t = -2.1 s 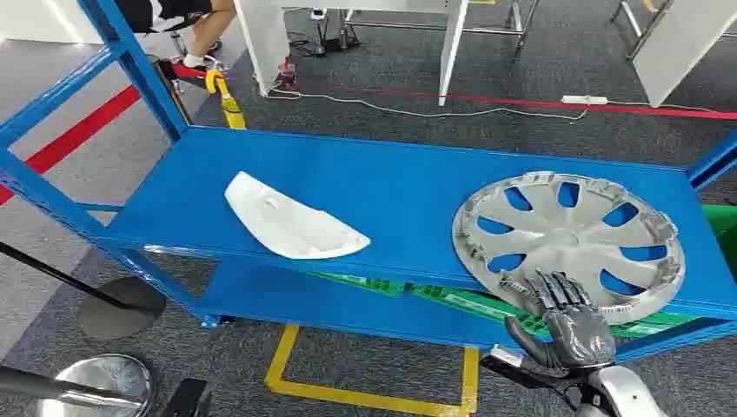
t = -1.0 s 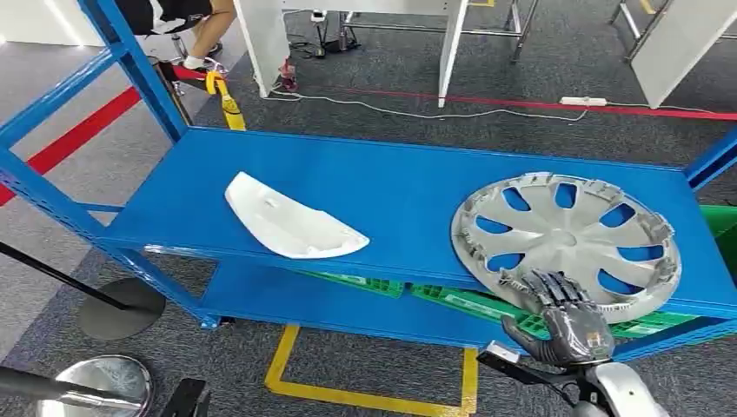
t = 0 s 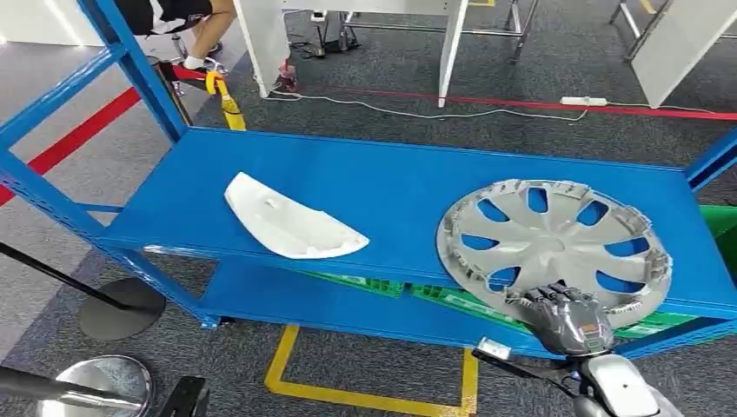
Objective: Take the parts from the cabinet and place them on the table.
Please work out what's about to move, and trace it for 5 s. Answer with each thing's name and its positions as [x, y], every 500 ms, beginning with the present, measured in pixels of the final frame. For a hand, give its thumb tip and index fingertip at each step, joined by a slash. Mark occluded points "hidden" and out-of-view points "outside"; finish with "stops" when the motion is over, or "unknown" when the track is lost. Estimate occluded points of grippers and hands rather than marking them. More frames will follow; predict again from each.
grey plastic hubcap: [554, 255] [538, 244] [521, 234] [520, 222] [527, 218] [536, 217] [545, 219] [549, 224] [548, 227] [550, 229] [556, 231]
right five-fingered robot hand: [523, 313]/[517, 298] [523, 303]/[516, 289] [524, 293]/[515, 279] [529, 286]/[520, 271] [533, 283]/[525, 268] [536, 282]/[529, 267] [543, 283]/[537, 267] [547, 286]/[539, 270] [546, 287]/[538, 272] [547, 288]/[538, 273] [551, 289]/[543, 274]

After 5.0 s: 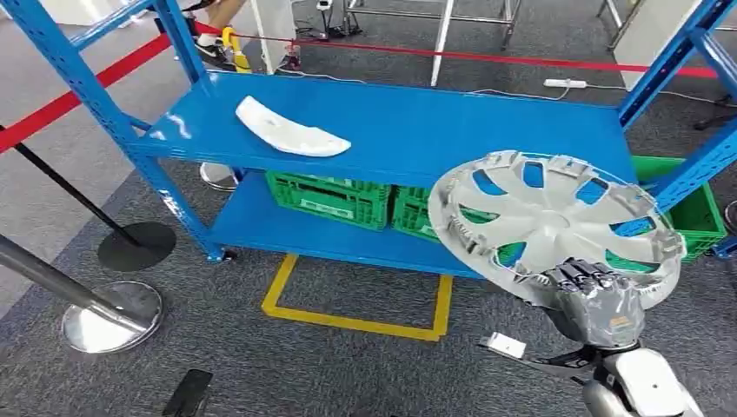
grey plastic hubcap: [556, 232] [557, 232] [566, 237] [562, 243] [563, 245] [557, 246] [553, 242] [548, 242] [557, 235] [567, 228] [587, 223]
right five-fingered robot hand: [550, 289]/[542, 274] [558, 290]/[551, 274] [557, 292]/[550, 276] [554, 296]/[546, 281] [556, 298]/[547, 282] [556, 298]/[547, 283] [551, 293]/[540, 278] [551, 294]/[542, 280] [553, 291]/[544, 276] [569, 288]/[561, 274] [579, 284]/[570, 269]
human hand with controller: outside outside outside outside outside outside [85, 102]/[73, 110] [181, 83]/[170, 90] [269, 68]/[258, 75] [352, 65]/[341, 72] [431, 62]/[422, 68]

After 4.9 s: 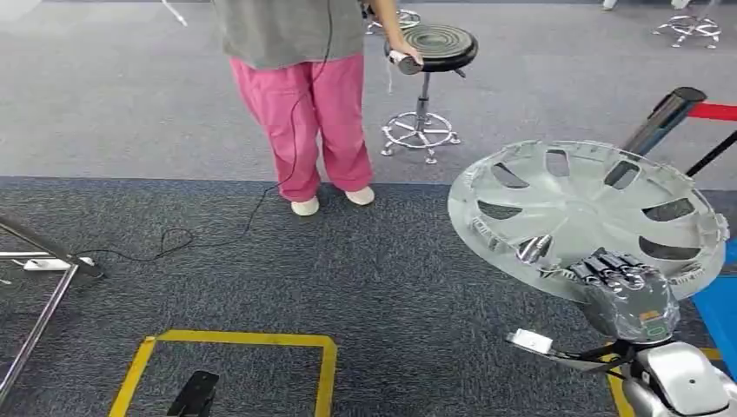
grey plastic hubcap: [587, 223] [585, 218] [593, 217] [592, 237] [604, 245] [616, 253] [621, 252] [622, 257] [617, 253] [619, 251] [630, 258]
right five-fingered robot hand: [578, 285]/[569, 270] [586, 283]/[577, 268] [587, 280]/[577, 265] [595, 303]/[585, 288] [610, 312]/[599, 297] [625, 321]/[614, 306] [625, 317]/[614, 302] [633, 318]/[621, 303] [632, 316]/[619, 301] [636, 315]/[624, 300] [641, 320]/[630, 305]
human hand with controller: [420, 61]/[411, 67] [503, 69]/[493, 75] [593, 82]/[582, 83] [714, 118]/[702, 115] outside outside outside outside outside outside outside

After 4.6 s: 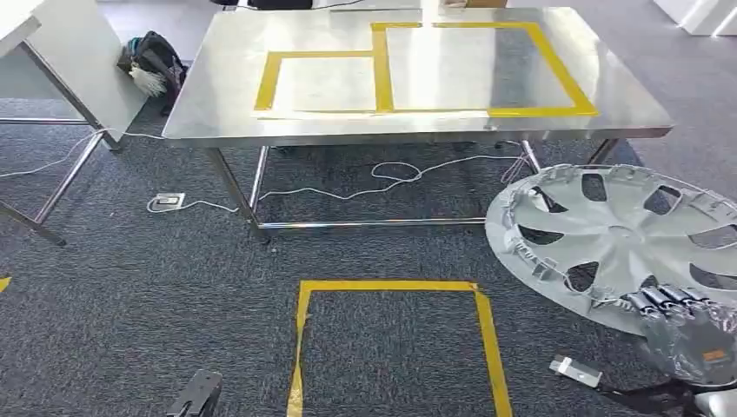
grey plastic hubcap: [620, 251] [632, 260] [645, 268] [631, 268] [633, 282] [614, 283] [621, 283] [606, 282] [606, 284] [603, 285] [599, 286]
right five-fingered robot hand: [637, 314]/[625, 299] [643, 321]/[631, 306] [648, 327]/[637, 312] [649, 331]/[638, 316] [640, 340]/[629, 325] [626, 342]/[615, 328] [620, 334]/[608, 320] [614, 336]/[602, 323] [611, 336]/[599, 322] [600, 334]/[595, 307] [580, 333]/[592, 283]
human hand on the left: outside outside outside outside [215, 9]/[207, 15] [272, 2]/[266, 7] [329, 15]/[325, 23] [389, 10]/[400, 21] [378, 13]/[390, 24] [373, 16]/[385, 27] [375, 18]/[387, 29]
human hand on the right: outside outside outside outside [291, 2]/[286, 7] outside [357, 13]/[349, 18] [389, 8]/[379, 16] [379, 10]/[370, 18] [375, 13]/[366, 20] [379, 16]/[368, 23]

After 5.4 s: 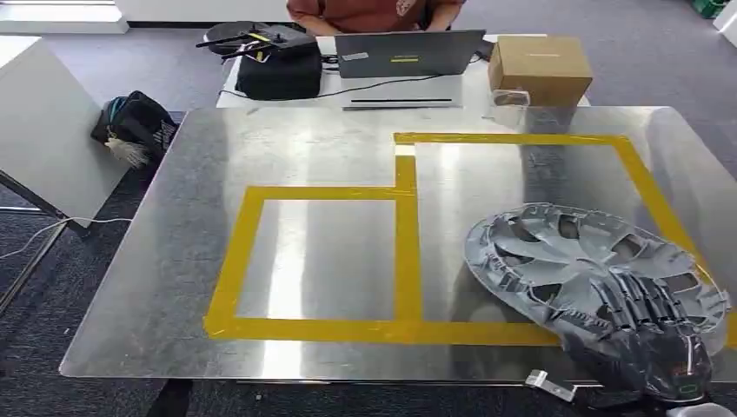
grey plastic hubcap: [598, 285] [579, 296] [579, 296] [582, 297] [578, 288] [571, 263] [553, 233] [560, 204] [551, 178] [542, 152] [523, 128]
human hand on the left: outside [371, 29]/[378, 35] [379, 24]/[386, 31] [367, 32]/[374, 37] [363, 31]/[369, 36] [356, 26]/[360, 32] outside outside outside outside outside
human hand on the right: outside [412, 26]/[407, 33] [396, 23]/[390, 30] [395, 30]/[389, 35] [399, 29]/[392, 35] [407, 25]/[400, 31] outside outside outside outside outside

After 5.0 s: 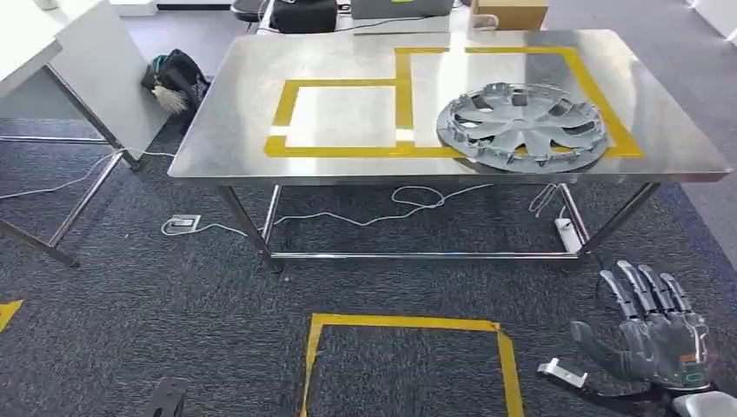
grey plastic hubcap: [523, 128] [516, 104] [518, 86] [553, 88] [639, 104] [698, 121] [728, 138] hidden hidden hidden hidden

